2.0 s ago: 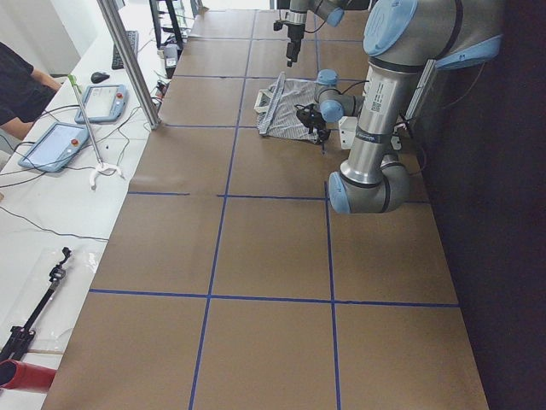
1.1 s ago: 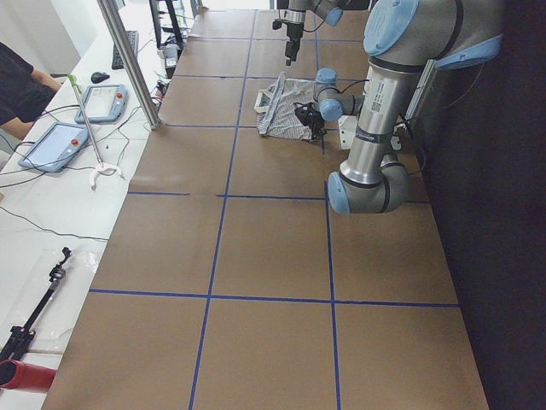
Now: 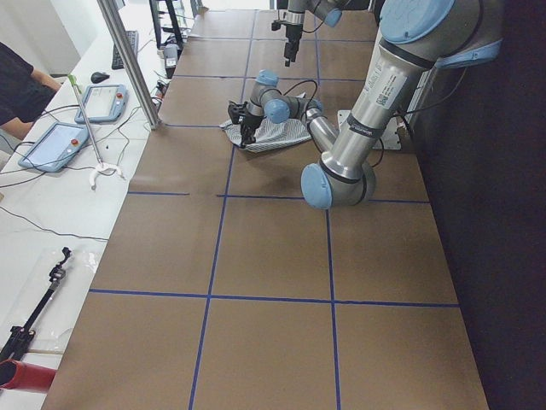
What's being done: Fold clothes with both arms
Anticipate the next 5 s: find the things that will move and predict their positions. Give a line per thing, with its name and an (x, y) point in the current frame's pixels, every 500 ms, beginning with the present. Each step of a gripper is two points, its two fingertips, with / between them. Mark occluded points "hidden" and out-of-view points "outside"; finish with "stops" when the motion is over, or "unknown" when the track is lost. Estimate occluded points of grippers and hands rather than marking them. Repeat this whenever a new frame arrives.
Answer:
striped shirt: (270, 125) (262, 128) (255, 132) stops
robot's left gripper: (244, 149)/(244, 148) (215, 145)/(215, 145) (201, 143)/(201, 143) (191, 148)/(190, 137) (204, 147)/(204, 131) (230, 134)/(230, 117) (239, 131)/(239, 115) stops
robot's right gripper: (287, 68)/(293, 63) (287, 67)/(293, 63) (287, 67)/(292, 63) (285, 69)/(290, 65) (280, 81)/(285, 74) (288, 102)/(290, 91) (296, 118)/(295, 105) (297, 120)/(295, 105) (298, 118)/(296, 104) (296, 112)/(294, 97) (291, 100)/(289, 86)

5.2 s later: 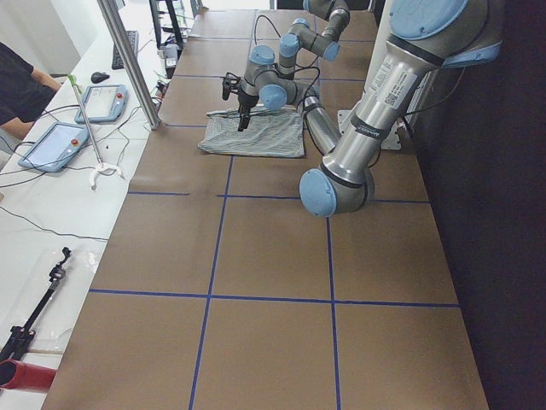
robot's right gripper: (287, 101)/(284, 87) (267, 113)/(265, 98) (263, 116)/(261, 102) (264, 115)/(261, 100) (258, 107)/(255, 92) (251, 92)/(248, 78) (235, 100)/(233, 85) (230, 111)/(228, 96) (232, 115)/(230, 101) (231, 110)/(228, 96) (226, 97)/(222, 83)

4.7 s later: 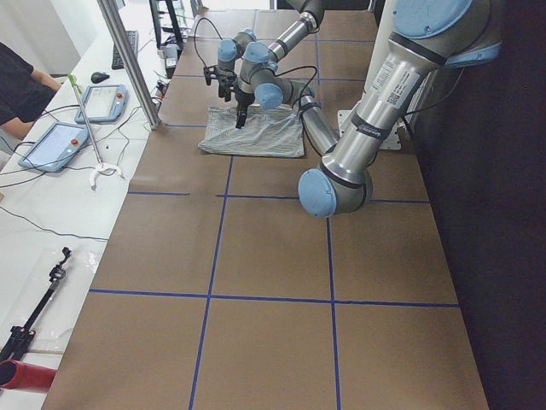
robot's left gripper: (238, 128)/(239, 111) (242, 129)/(242, 112) (278, 137)/(270, 121) (307, 149)/(296, 137) (306, 158)/(295, 146) (305, 158)/(294, 148) (302, 157)/(295, 150) (298, 153)/(298, 152) (299, 152)/(297, 151) (303, 156)/(294, 146) (302, 158)/(293, 148)
robot's right gripper: (227, 102)/(224, 88) (227, 96)/(224, 83) (240, 89)/(238, 78) (247, 89)/(246, 78) stops

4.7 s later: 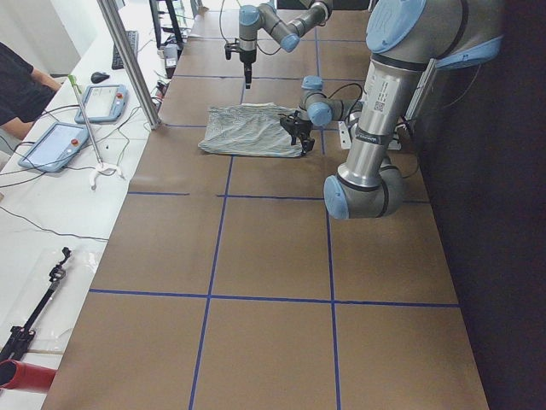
robot's left gripper: (303, 156)/(293, 146) (302, 158)/(293, 149) (300, 156)/(296, 151) (299, 153)/(298, 153) (297, 150)/(297, 150) (297, 147)/(297, 147) stops
robot's right gripper: (248, 89)/(247, 79) (248, 89)/(247, 79) (248, 89)/(247, 79) (248, 89)/(248, 79) (249, 89)/(249, 79) (261, 91)/(265, 82) (274, 100)/(281, 91) (285, 112)/(297, 104) (287, 120)/(300, 112) (292, 122)/(305, 114) (293, 122)/(306, 114)

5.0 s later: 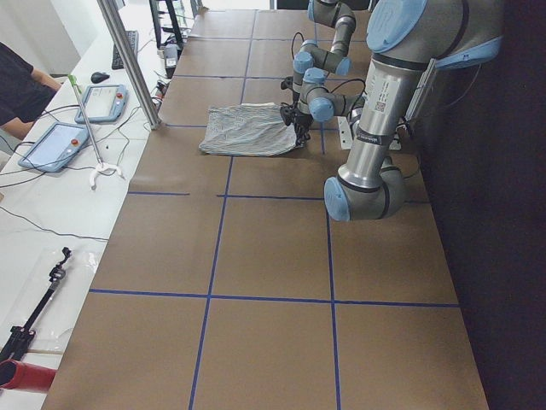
striped shirt: (253, 130) (253, 129) (253, 129) (254, 128) (260, 127) (266, 127) (264, 128) (263, 129) (257, 129) (250, 128) (249, 128)
robot's left gripper: (298, 145)/(298, 145) (298, 145)/(298, 145) (297, 146)/(297, 145) (298, 143)/(298, 143) (307, 136)/(307, 135) (324, 137)/(324, 137) (305, 130)/(305, 130) (294, 131)/(294, 131) (268, 131)/(268, 131) (223, 144)/(222, 140) (216, 154)/(211, 138)
robot's right gripper: (293, 122)/(306, 114) (293, 121)/(302, 116) (295, 119)/(296, 119) (295, 116)/(296, 116) (304, 109)/(304, 109) (310, 110)/(311, 110) (296, 107)/(297, 107) (285, 110)/(286, 109) (262, 110)/(263, 110) (228, 110)/(232, 109) (215, 105)/(226, 100)

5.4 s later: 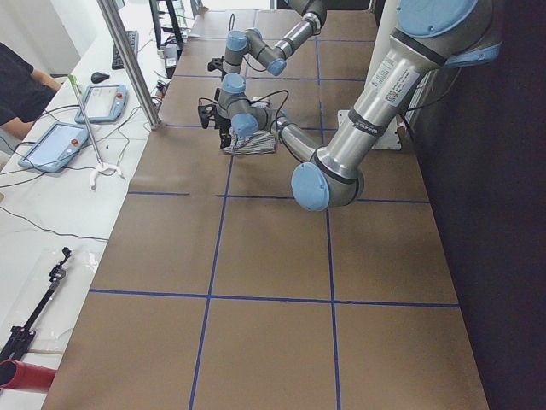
robot's left gripper: (222, 148)/(217, 130) (216, 155)/(213, 137) (215, 157)/(211, 139) (214, 157)/(211, 139) (214, 157)/(211, 139) (196, 165)/(196, 145) (161, 202)/(171, 181) (174, 271)/(194, 247) (208, 305)/(227, 278) (215, 303)/(230, 275) (222, 292)/(236, 264)
robot's right gripper: (220, 107)/(231, 100) (238, 119)/(243, 107) (240, 122)/(240, 108) (221, 111)/(220, 97) (208, 99)/(207, 85) (207, 68)/(206, 56) (229, 24)/(227, 14) (261, 2)/outside outside (281, 3)/outside (278, 5)/outside

